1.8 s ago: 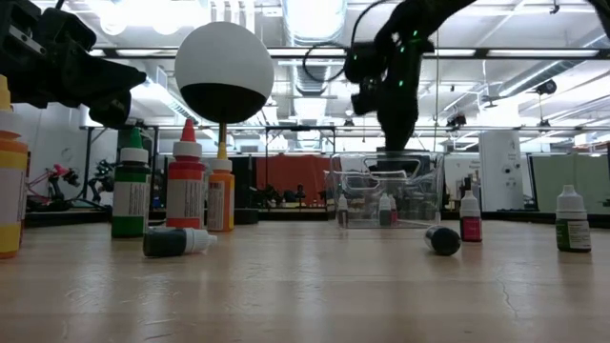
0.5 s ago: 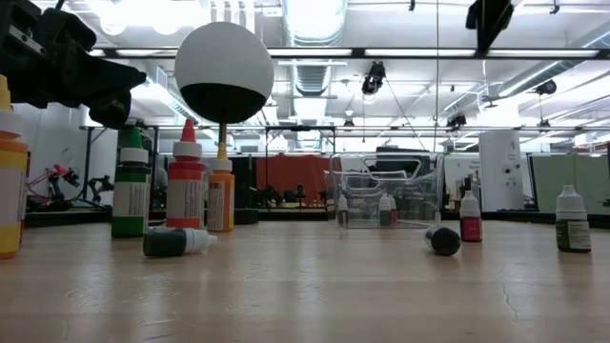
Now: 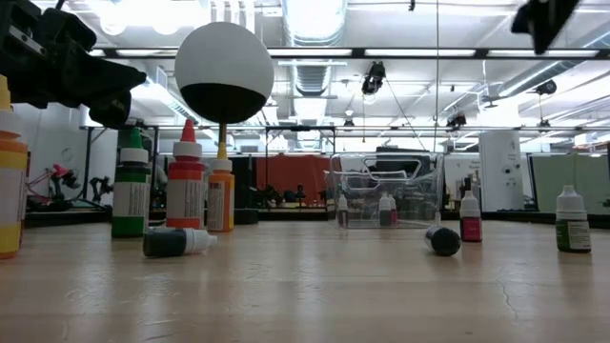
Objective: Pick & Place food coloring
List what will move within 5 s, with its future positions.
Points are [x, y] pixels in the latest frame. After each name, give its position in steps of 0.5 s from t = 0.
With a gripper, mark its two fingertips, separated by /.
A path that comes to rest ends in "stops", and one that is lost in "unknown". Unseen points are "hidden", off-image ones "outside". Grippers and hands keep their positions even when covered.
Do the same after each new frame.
robot's right gripper: [561, 29]/[543, 54] outside outside outside outside outside outside outside outside outside outside

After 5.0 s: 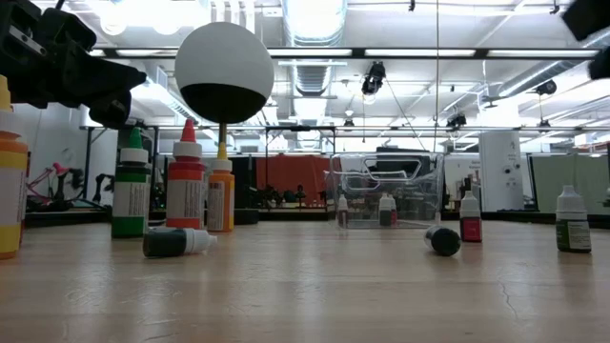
dark food coloring bottle with white cap: hidden hidden hidden [425, 122] [393, 152] [394, 170] [394, 180] [395, 188] [395, 193] [395, 197] [399, 205]
robot's right gripper: outside [601, 70]/[594, 75] [495, 88]/[493, 91] [421, 116]/[421, 117] [388, 147]/[388, 148] [394, 164]/[394, 165] [396, 178]/[395, 179] [396, 187]/[395, 188] [393, 191]/[392, 191] [393, 192]/[393, 192] [401, 198]/[400, 198]

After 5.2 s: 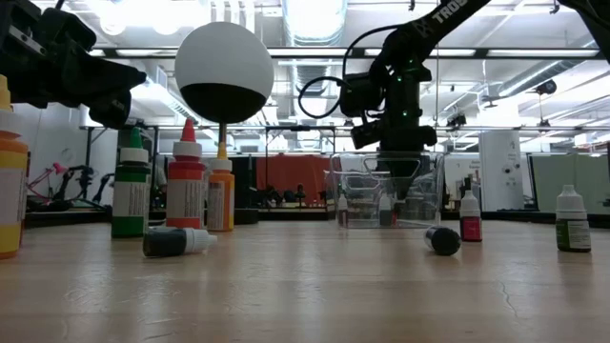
robot's right gripper: [401, 198]/[400, 198] [400, 198]/[398, 198] [397, 181]/[396, 182] [394, 141]/[393, 144] [412, 105]/[410, 114] [486, 51]/[466, 75] outside/[541, 37] outside outside outside outside

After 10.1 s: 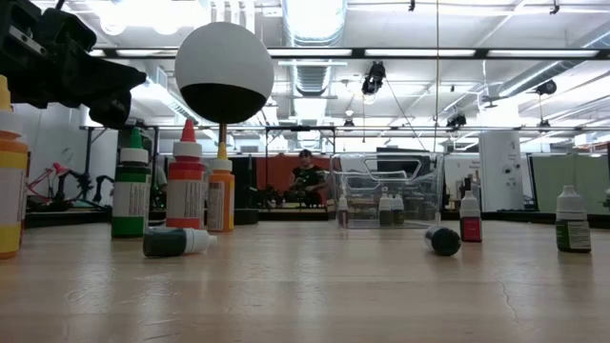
dark food coloring bottle with white cap: hidden hidden hidden [600, 152] [475, 142] [387, 117] [359, 119] [349, 145] [345, 174] [343, 193] [343, 204]
robot's right gripper: outside outside outside [588, 151]/[587, 154] [459, 138]/[459, 142] [371, 109]/[372, 112] [356, 110]/[358, 112] [344, 143]/[345, 144] [336, 168]/[337, 169] [335, 190]/[337, 190] [334, 201]/[335, 201]

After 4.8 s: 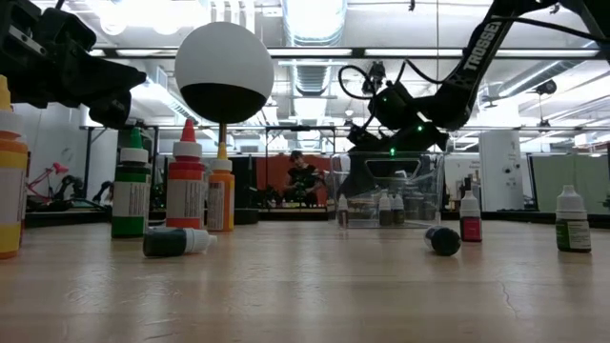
robot's right gripper: [334, 197]/[335, 197] [334, 203]/[335, 204] [332, 200]/[336, 203] [337, 173]/[342, 177] [350, 100]/[353, 109] [394, 63]/[393, 87] [447, 63]/[434, 91] [469, 100]/[449, 117] [495, 149]/[464, 160] [495, 186]/[463, 190] [481, 208]/[451, 208]

